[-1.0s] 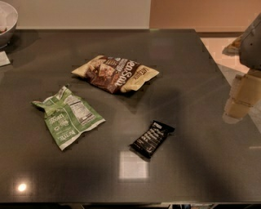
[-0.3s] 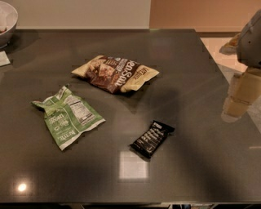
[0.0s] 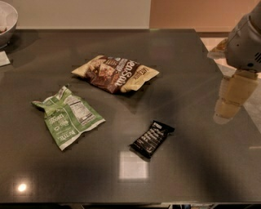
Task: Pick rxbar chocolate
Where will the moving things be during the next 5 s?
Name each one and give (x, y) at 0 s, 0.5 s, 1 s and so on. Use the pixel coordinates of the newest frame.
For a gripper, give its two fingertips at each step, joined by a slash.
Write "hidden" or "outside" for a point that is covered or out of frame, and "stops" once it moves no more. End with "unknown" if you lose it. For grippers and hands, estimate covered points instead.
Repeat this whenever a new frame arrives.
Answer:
black chocolate RXBAR: (152, 139) (152, 139) (152, 139) (152, 139) (152, 139) (152, 139) (152, 139) (151, 138) (148, 136) (151, 128) (154, 112)
robot gripper: (208, 56)/(220, 122) (184, 67)/(204, 129) (163, 76)/(190, 135) (149, 86)/(184, 143) (138, 97)/(180, 150) (134, 107)/(178, 156) (132, 117)/(173, 157) (140, 131)/(165, 153) (141, 130)/(157, 145) (144, 123)/(159, 136) (147, 109)/(162, 121)

